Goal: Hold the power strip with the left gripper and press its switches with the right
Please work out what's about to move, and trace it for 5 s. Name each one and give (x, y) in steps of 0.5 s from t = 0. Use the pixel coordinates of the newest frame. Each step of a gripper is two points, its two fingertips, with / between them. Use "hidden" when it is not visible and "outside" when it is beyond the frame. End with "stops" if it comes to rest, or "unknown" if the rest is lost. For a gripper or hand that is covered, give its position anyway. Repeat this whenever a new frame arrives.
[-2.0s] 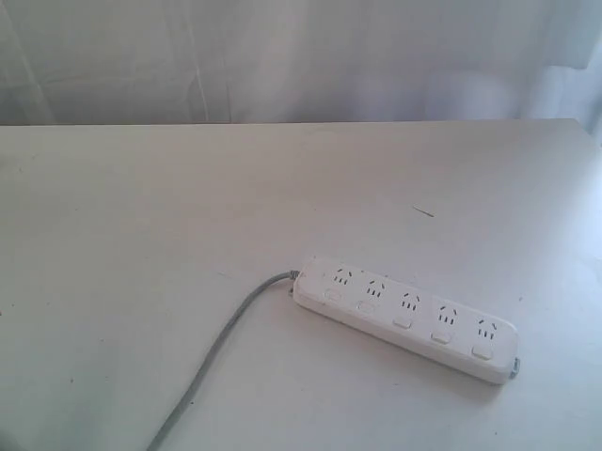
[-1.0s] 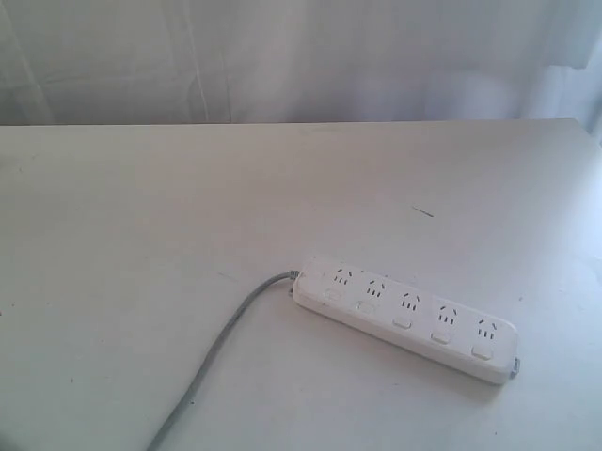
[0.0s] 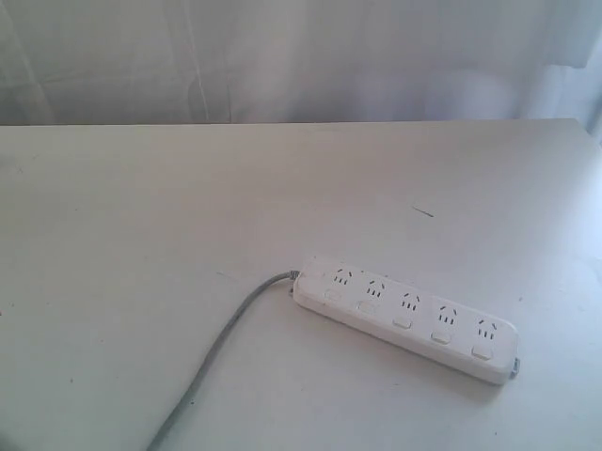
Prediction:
robot's left gripper: outside outside outside outside outside outside (49, 26)/(56, 31) (235, 76)/(278, 160) (348, 51)/(388, 134) (344, 112)/(359, 213) (402, 165)/(390, 257)

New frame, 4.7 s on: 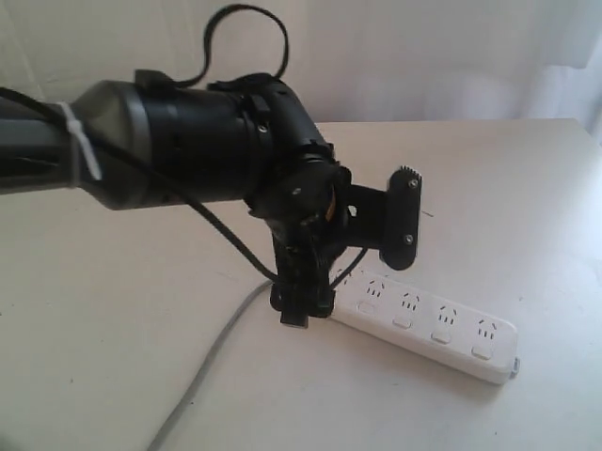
robot's left gripper: (374, 135)/(377, 233) (441, 155)/(439, 251) (445, 166)/(432, 264) (434, 182)/(417, 278) (437, 181)/(426, 279) (441, 182)/(426, 277) (422, 185)/(405, 271) (391, 210)/(368, 292) (388, 202)/(369, 284) (388, 194)/(368, 274) (391, 199)/(367, 275)

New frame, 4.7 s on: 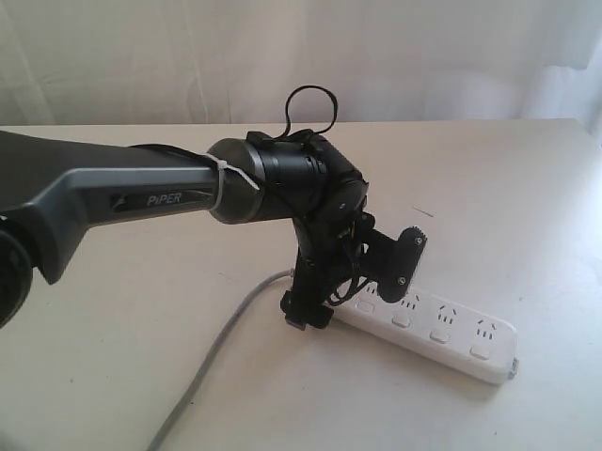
white power strip: (405, 319) (405, 319) (403, 327) (399, 339) (397, 333) (335, 361) (293, 382) (284, 377) (281, 367) stops
robot's left gripper: (392, 183)/(370, 262) (390, 204)/(365, 279) (373, 234)/(350, 308) (363, 256)/(346, 333) (358, 260)/(367, 323) (304, 279)/(314, 347) (258, 304)/(275, 382) (256, 290)/(286, 368) (251, 279)/(284, 358) (255, 279)/(288, 360) (259, 276)/(286, 360)

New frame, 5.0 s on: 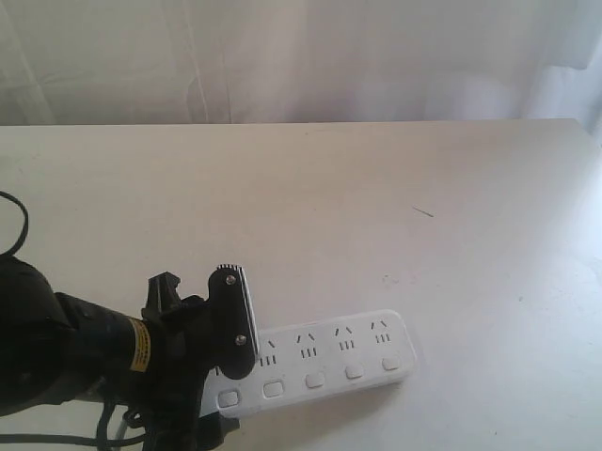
white power strip: (284, 371) (285, 389) (288, 403) (294, 402) (285, 422) (275, 441) (288, 427) (293, 418) (293, 416) (293, 415) (294, 409)
robot's left gripper: (259, 276)/(286, 360) (261, 274)/(286, 360) (259, 308)/(274, 394) (267, 301)/(282, 387) (282, 287)/(300, 372) (240, 321)/(250, 407) (254, 321)/(253, 408) (245, 308)/(246, 387) (247, 304)/(248, 382) stops
robot's right gripper: outside (581, 234)/(581, 234) (434, 282)/(434, 282) (378, 344)/(378, 344) (323, 357)/(323, 357) (319, 346)/(319, 346) (286, 409)/(286, 409) (302, 416)/(302, 416) (297, 428)/(297, 428) (292, 439)/(292, 439) (290, 422)/(290, 422)

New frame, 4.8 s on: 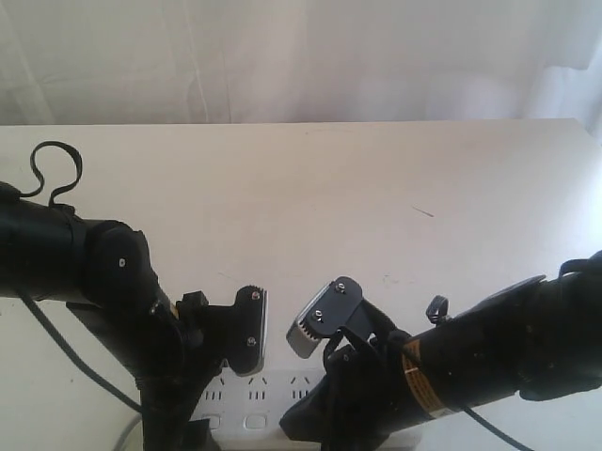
white power strip: (294, 410) (294, 409) (294, 409) (294, 409) (294, 409) (294, 409) (294, 409) (294, 409) (294, 409) (291, 397) (288, 372)
robot's left gripper: (247, 302)/(250, 379) (247, 302)/(251, 379) (247, 302)/(251, 379) (247, 302)/(251, 379) (247, 302)/(251, 379) (247, 302)/(250, 379) (247, 302)/(250, 379) (247, 301)/(250, 378) (247, 301)/(250, 378) (243, 299)/(249, 374) (241, 274)/(253, 346)
robot's right gripper: (291, 425)/(291, 425) (295, 398)/(295, 398) (301, 412)/(301, 412) (290, 428)/(290, 428) (302, 392)/(302, 392) (347, 408)/(347, 408) (347, 407)/(347, 407) (350, 413)/(350, 413) (333, 400)/(334, 400) (332, 397)/(333, 397) (324, 385)/(324, 385)

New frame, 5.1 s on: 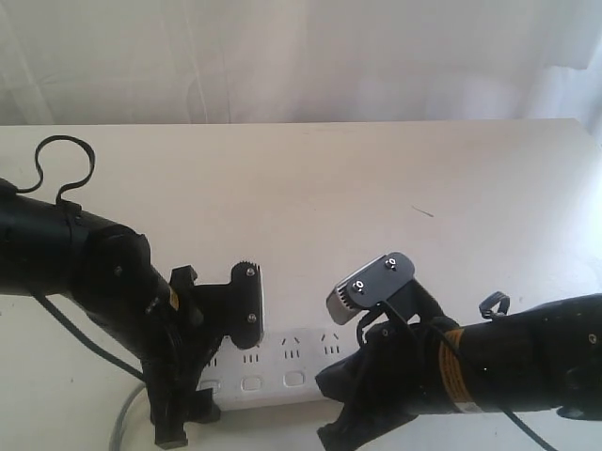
robot's right gripper: (323, 382)/(323, 382) (324, 388)/(325, 388) (319, 357)/(320, 357) (328, 357)/(328, 356) (325, 355)/(325, 355) (325, 362)/(325, 362) (301, 381)/(301, 381) (330, 365)/(330, 365) (324, 368)/(324, 367) (318, 371)/(318, 371) (336, 367)/(336, 367)

